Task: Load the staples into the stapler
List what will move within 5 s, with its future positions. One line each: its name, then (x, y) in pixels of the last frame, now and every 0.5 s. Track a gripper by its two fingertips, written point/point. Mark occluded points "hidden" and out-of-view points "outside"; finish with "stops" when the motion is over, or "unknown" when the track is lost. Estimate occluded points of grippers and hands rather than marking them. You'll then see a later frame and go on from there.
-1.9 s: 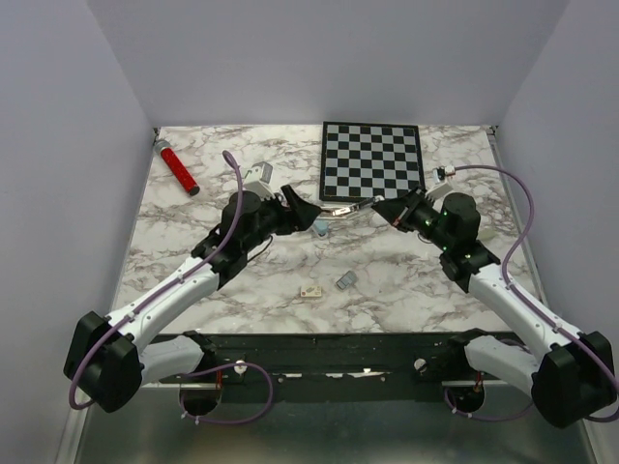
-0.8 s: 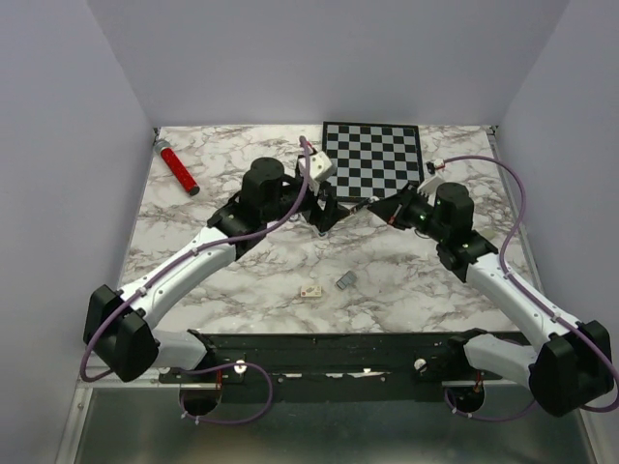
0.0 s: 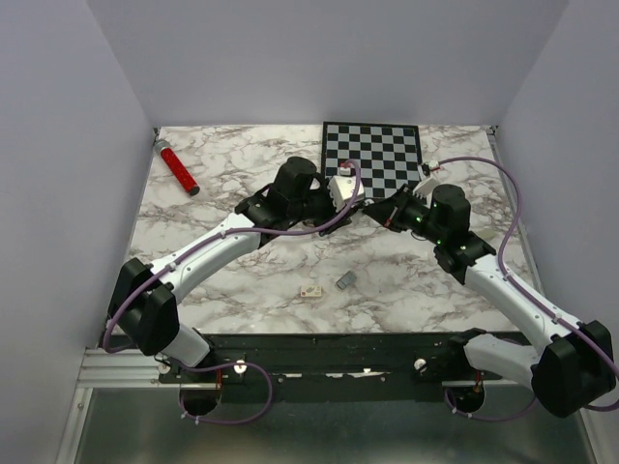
white stapler: (352, 209) (351, 209) hidden hidden hidden (304, 263) (302, 262) (300, 258) (297, 254) (309, 249) (318, 248)
robot's left gripper: (346, 207)/(351, 221) (347, 213)/(349, 220) (319, 233)/(321, 240) (304, 261)/(305, 267) (305, 259)/(305, 275) (301, 229)/(309, 260) (230, 213)/(264, 223) (188, 208)/(226, 204) stops
robot's right gripper: (364, 209)/(364, 209) (363, 210)/(363, 210) (364, 222)/(377, 224) (372, 238)/(389, 239) (371, 245)/(389, 244) (360, 249)/(380, 244) (315, 262)/(331, 246) (309, 273)/(320, 255) (313, 268)/(317, 262) (324, 267)/(329, 264) (321, 269)/(330, 265)

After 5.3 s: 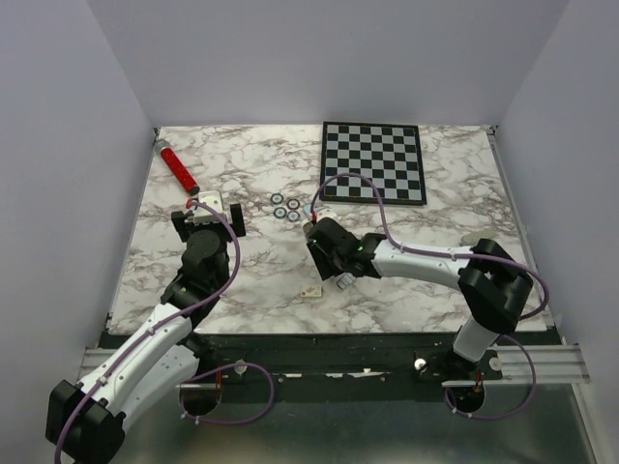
robot's right gripper: (321, 269)/(338, 260) (340, 273)/(351, 267) (344, 283)/(350, 278) (346, 281)/(348, 279) (343, 279)/(348, 275) (345, 276)/(346, 276) (346, 272)/(347, 271) (346, 272)/(352, 269) (345, 278)/(351, 276) stops

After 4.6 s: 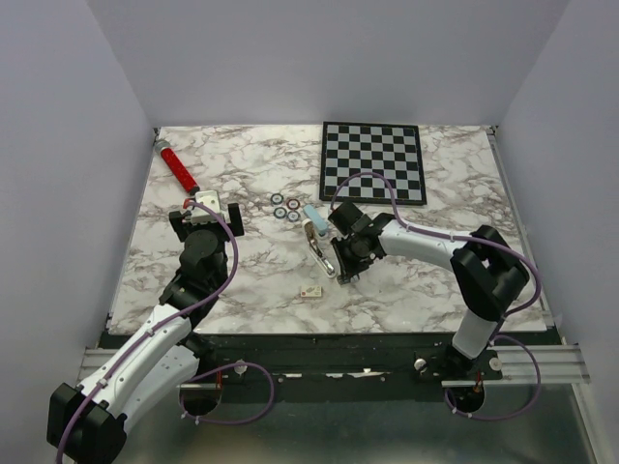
silver staple strip: (348, 277) (348, 277) (348, 277) (348, 277) (348, 277) (348, 277) (348, 277) (348, 277) (348, 276) (346, 266) (344, 243)
robot's left gripper: (190, 209)/(227, 204) (190, 209)/(226, 204) (190, 209)/(227, 204) (190, 209)/(227, 204) (189, 209)/(226, 204) (189, 209)/(226, 204) (189, 209)/(226, 203) (189, 208)/(226, 203) (189, 208)/(226, 203) (214, 208)/(249, 206) (275, 212)/(299, 208)
robot's right gripper: (343, 278)/(347, 276) (344, 273)/(346, 273) (348, 260)/(351, 259) (344, 272)/(352, 267) (342, 279)/(351, 272) (341, 278)/(351, 274) (344, 277)/(353, 274) (345, 279)/(353, 277) (346, 279)/(352, 277) (345, 263)/(349, 261) (339, 234)/(344, 231)

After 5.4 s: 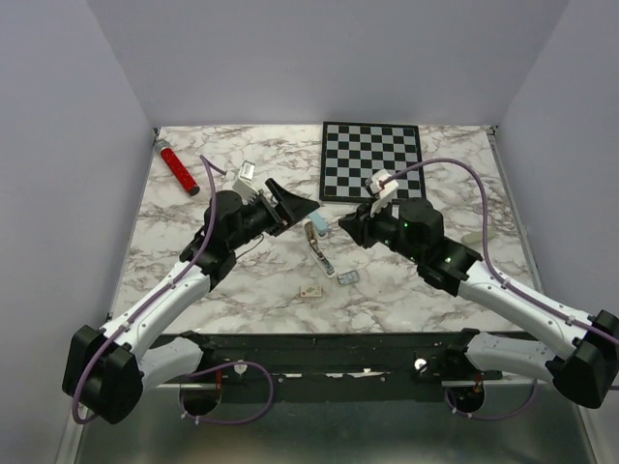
silver staple strip: (339, 221) (340, 215) hidden hidden hidden hidden (334, 261) (332, 259) (332, 259) hidden hidden
robot's left gripper: (304, 214)/(318, 203) (336, 217)/(343, 205) (344, 213)/(347, 203) (346, 210)/(347, 207) (346, 209)/(346, 209) (346, 211)/(346, 211) (358, 221)/(358, 221) (345, 222)/(351, 217) (259, 200)/(286, 196) (195, 217)/(230, 209) (191, 212)/(227, 204)
robot's right gripper: (340, 221)/(345, 217) (339, 217)/(343, 214) (341, 218)/(344, 214) (342, 217)/(346, 213) (342, 217)/(346, 212) (343, 217)/(348, 212) (356, 232)/(361, 230) (364, 248)/(375, 247) (332, 251)/(349, 245) (315, 259)/(330, 252) (317, 261)/(325, 257)

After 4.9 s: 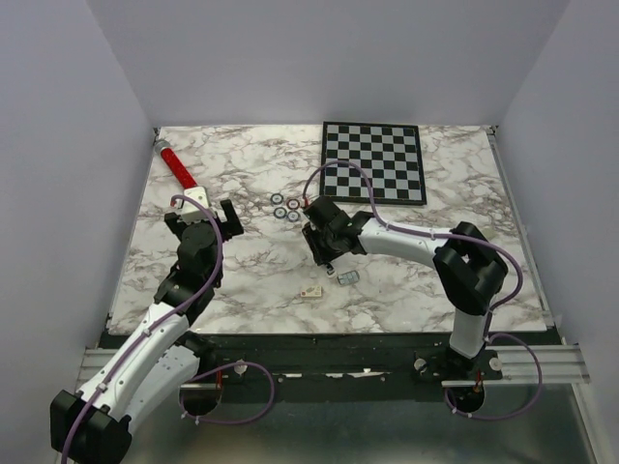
robot's right gripper: (316, 260)/(327, 255) (313, 259)/(317, 256) (311, 263)/(316, 261) (310, 265)/(318, 261) (314, 249)/(325, 244) (327, 251)/(336, 247) (328, 259)/(336, 255) (327, 258)/(333, 256) (329, 257)/(332, 255) (319, 246)/(322, 245) (313, 254)/(316, 252)

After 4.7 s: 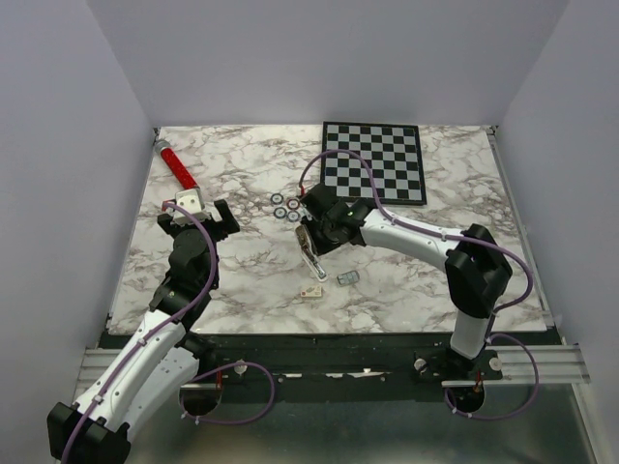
robot's right gripper: (315, 251)/(318, 250) (312, 254)/(315, 253) (314, 260)/(317, 259) (313, 261)/(316, 259) (313, 261)/(316, 260) (314, 263)/(317, 261) (314, 263)/(317, 262) (313, 265)/(318, 262) (312, 260)/(321, 256) (316, 260)/(325, 256) (319, 263)/(328, 259)

